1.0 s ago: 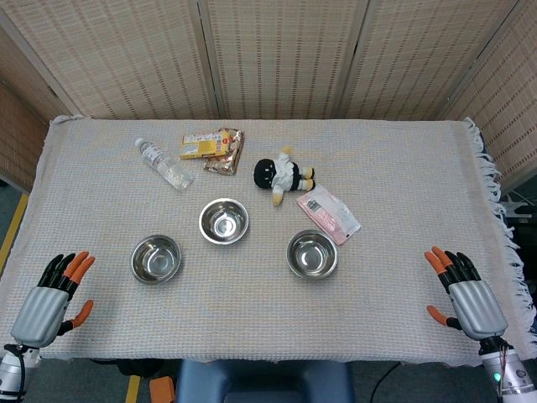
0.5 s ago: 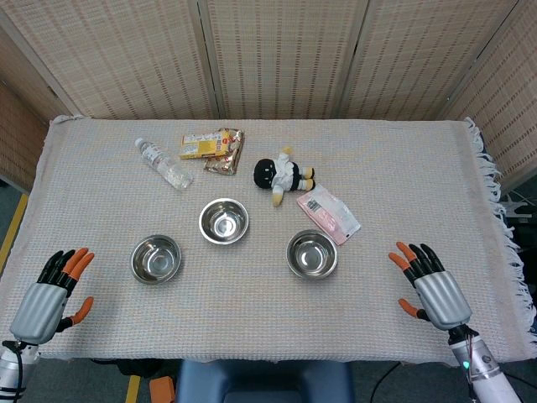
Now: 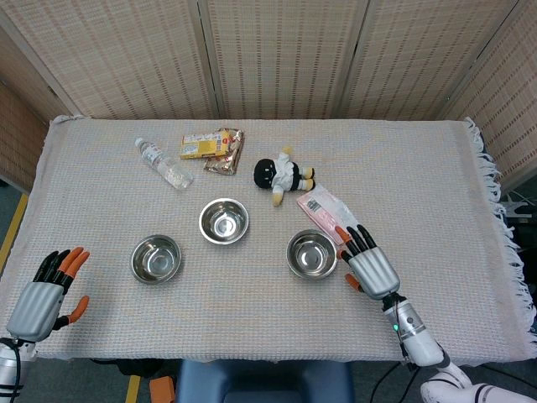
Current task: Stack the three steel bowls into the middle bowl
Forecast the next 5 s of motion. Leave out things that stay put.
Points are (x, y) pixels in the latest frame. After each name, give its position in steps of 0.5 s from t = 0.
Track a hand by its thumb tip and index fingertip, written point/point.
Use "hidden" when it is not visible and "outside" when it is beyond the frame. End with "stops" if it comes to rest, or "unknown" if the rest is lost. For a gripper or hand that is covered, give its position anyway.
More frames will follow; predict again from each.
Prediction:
steel bowl: (312, 254) (311, 254) (294, 243) (256, 222) (239, 216) (226, 218) (222, 221) stops
steel bowl: (156, 259) (156, 259) (156, 259) (156, 259) (156, 259) (156, 259) (156, 259) (156, 259) (156, 259) (161, 258) (169, 238)
left robot hand: (86, 297)/(88, 253) (82, 297)/(86, 254) (75, 294)/(82, 253) (74, 293)/(77, 251) (67, 290)/(68, 246) (64, 288)/(63, 244) (72, 292)/(75, 249) (137, 311)/(148, 273) (152, 291)/(162, 264) (154, 284)/(157, 269) (160, 257)/(160, 246)
right robot hand: (347, 276)/(339, 253) (328, 275)/(321, 260) (309, 261)/(303, 248) (273, 241)/(268, 228) (254, 237)/(248, 223) (242, 242)/(229, 214) (258, 248)/(243, 207) (418, 292)/(427, 243) (435, 308)/(444, 256) stops

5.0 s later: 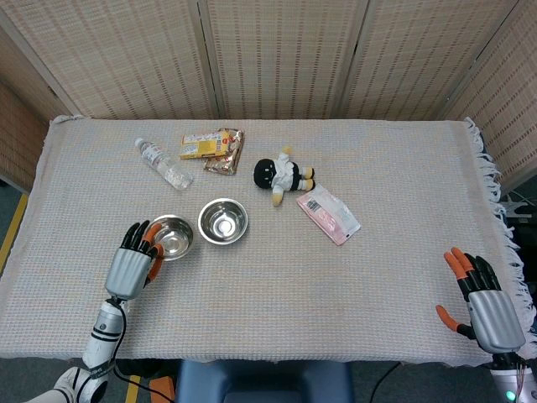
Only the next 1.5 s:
steel bowl: (169, 238) (210, 221) (221, 221) (223, 221)
left robot hand: (160, 257)/(160, 246) (199, 240)/(199, 228) (205, 239)/(214, 210) (174, 267)/(183, 229)
right robot hand: (438, 307)/(446, 254) (441, 305)/(448, 251) (445, 303)/(454, 250) (452, 306)/(461, 252)

